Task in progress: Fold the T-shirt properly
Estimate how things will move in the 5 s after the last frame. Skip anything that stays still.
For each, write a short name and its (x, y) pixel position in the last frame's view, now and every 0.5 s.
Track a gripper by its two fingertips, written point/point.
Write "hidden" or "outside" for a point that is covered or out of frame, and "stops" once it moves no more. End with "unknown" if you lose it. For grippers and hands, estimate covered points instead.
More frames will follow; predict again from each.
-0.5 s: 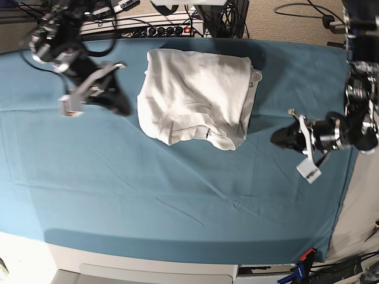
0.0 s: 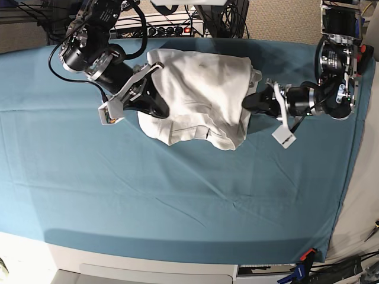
robot's left gripper: (246, 109)/(245, 109) (221, 89)/(221, 89) (230, 93)/(230, 93) (237, 87)/(237, 86) (251, 111)/(251, 111) (330, 116)/(330, 116) (348, 65)/(348, 65) (323, 7)/(322, 7) outside (260, 7)/(260, 6) (243, 2)/(243, 2)
robot's right gripper: (168, 108)/(168, 108) (174, 121)/(174, 121) (166, 126)/(165, 126) (147, 136)/(146, 137) (135, 142)/(135, 143) (109, 125)/(109, 125) (47, 62)/(47, 62) (52, 15)/(52, 15) outside (139, 6)/(138, 6) (143, 3)/(143, 3)

